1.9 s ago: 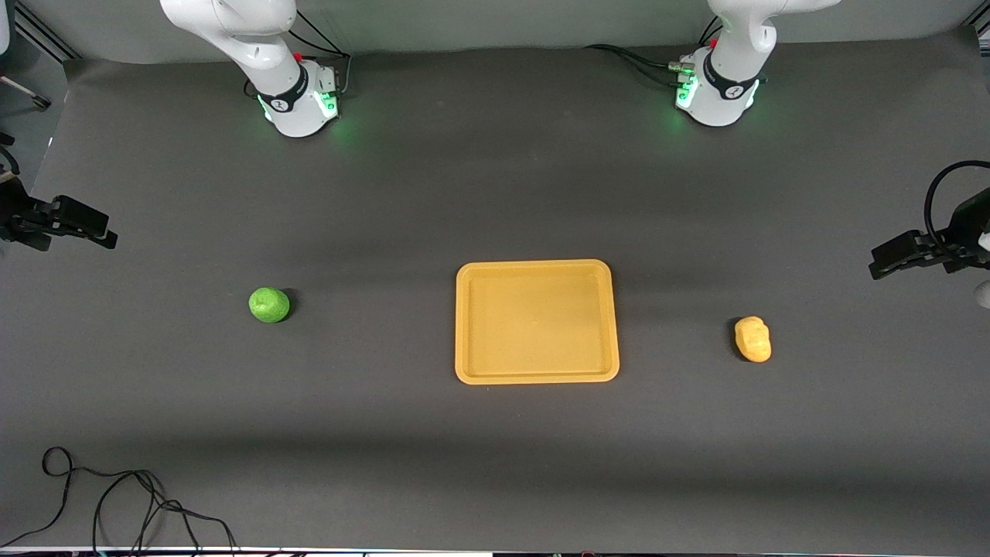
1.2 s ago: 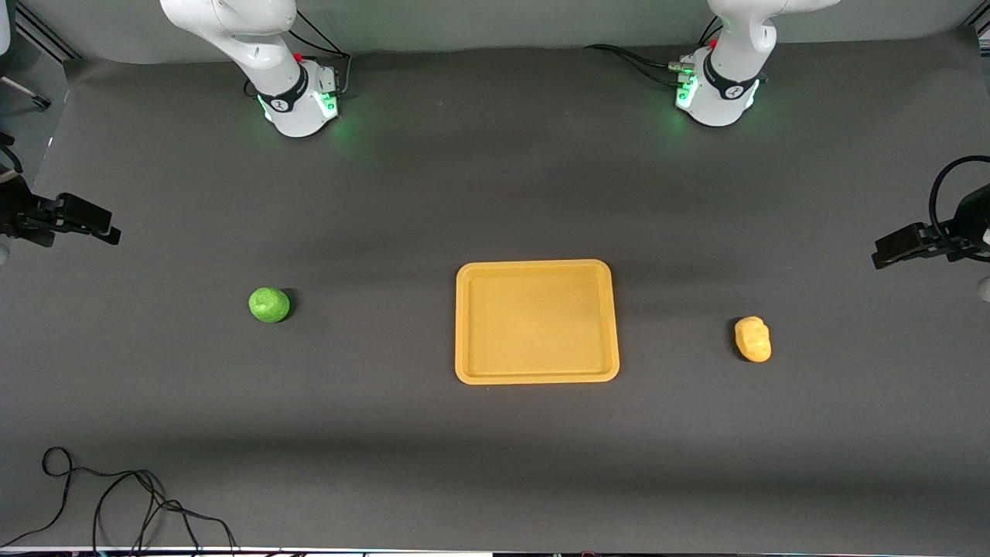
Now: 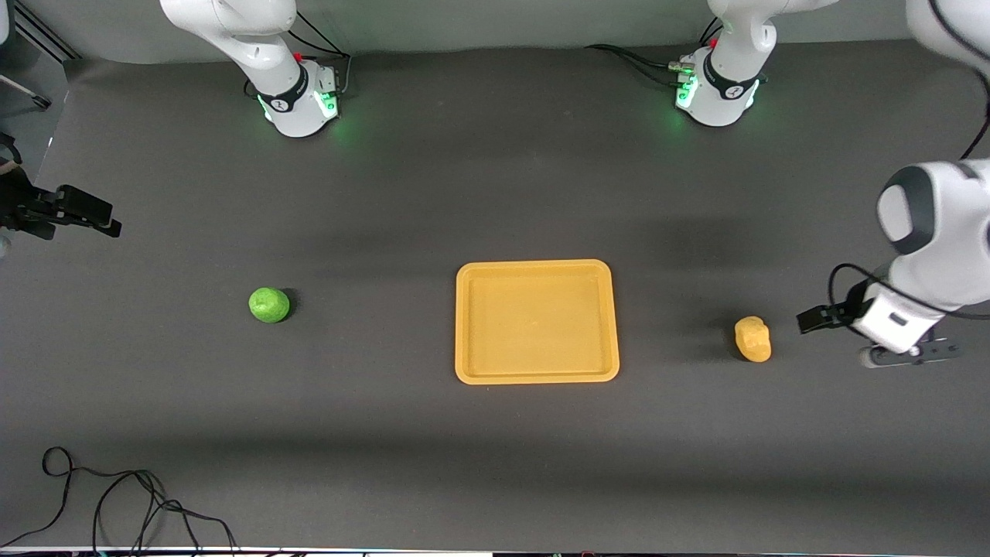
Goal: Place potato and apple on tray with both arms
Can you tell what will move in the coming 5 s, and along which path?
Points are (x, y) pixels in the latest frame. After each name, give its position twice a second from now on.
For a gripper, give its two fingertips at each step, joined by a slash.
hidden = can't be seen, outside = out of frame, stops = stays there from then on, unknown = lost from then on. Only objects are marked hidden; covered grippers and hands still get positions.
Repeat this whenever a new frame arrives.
yellow potato: (752, 339) (752, 339) (753, 340) (743, 329) hidden hidden hidden hidden (588, 317) stops
robot's left gripper: (805, 328)/(854, 322) (752, 340)/(795, 337) (738, 343)/(771, 342) (741, 331)/(769, 330) (625, 326)/(653, 322) (574, 320)/(599, 319) (569, 321)/(606, 319) (581, 320)/(626, 312) (718, 322)/(772, 312) (812, 289)/(872, 281) (824, 271)/(885, 265)
robot's right gripper: (55, 233)/(116, 231) (62, 236)/(122, 234) (65, 237)/(124, 235) (67, 238)/(126, 236) (67, 238)/(126, 236) (68, 239)/(126, 237) (70, 241)/(128, 239) (81, 239)/(140, 236) (111, 230)/(168, 224) (164, 256)/(214, 251) (214, 306)/(256, 303)

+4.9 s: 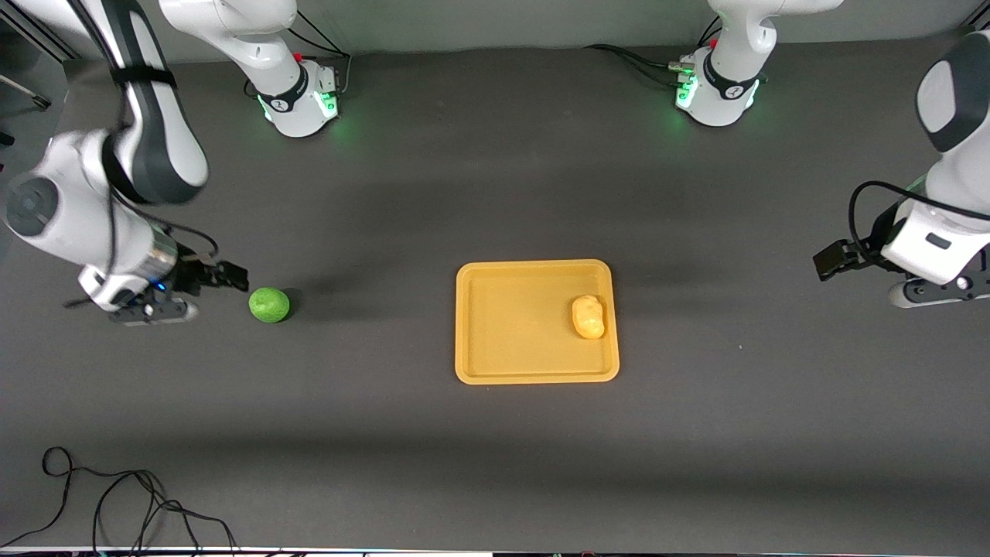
green apple: (269, 305) (269, 305) (265, 306) (237, 313) (257, 318) (397, 316) (518, 317) (526, 333) stops
robot's left gripper: (823, 275)/(884, 266) (832, 259)/(896, 256) (839, 253)/(901, 250) (839, 252)/(901, 249) (841, 252)/(904, 249) (844, 252)/(906, 249) (843, 253)/(906, 250) (841, 252)/(903, 250) (837, 253)/(899, 250) stops
robot's right gripper: (200, 292)/(245, 288) (237, 318)/(276, 316) (251, 309)/(287, 308) (242, 316)/(272, 315) (209, 326)/(247, 325) (393, 315)/(432, 320) (500, 320)/(535, 325) (508, 334)/(540, 338) (501, 329)/(542, 335) (417, 311)/(469, 320) (187, 279)/(250, 278)

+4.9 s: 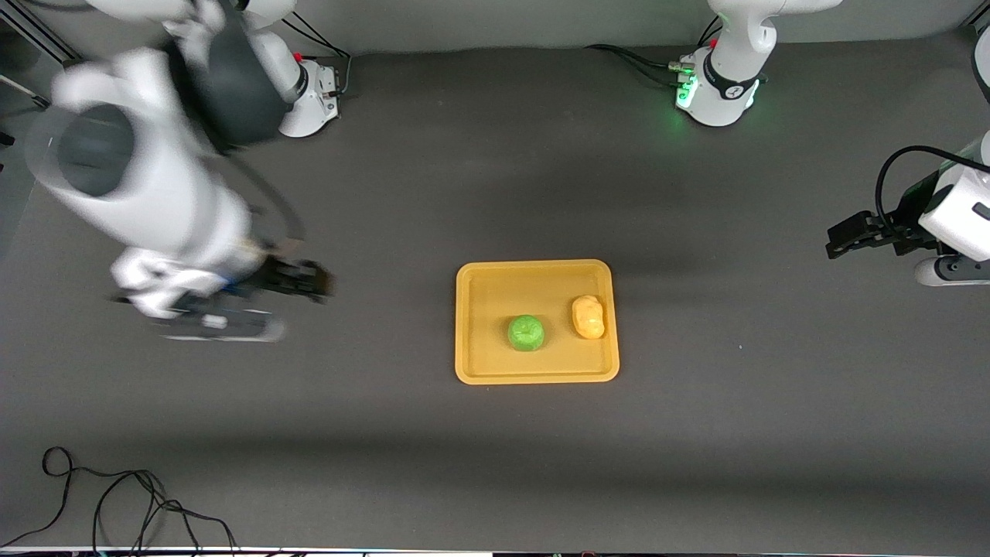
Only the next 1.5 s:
robot's left gripper: (832, 253)/(894, 249) (832, 253)/(894, 249) (838, 254)/(901, 249) (851, 254)/(916, 249)
robot's right gripper: (250, 294)/(312, 295) (57, 248)/(119, 244) stops

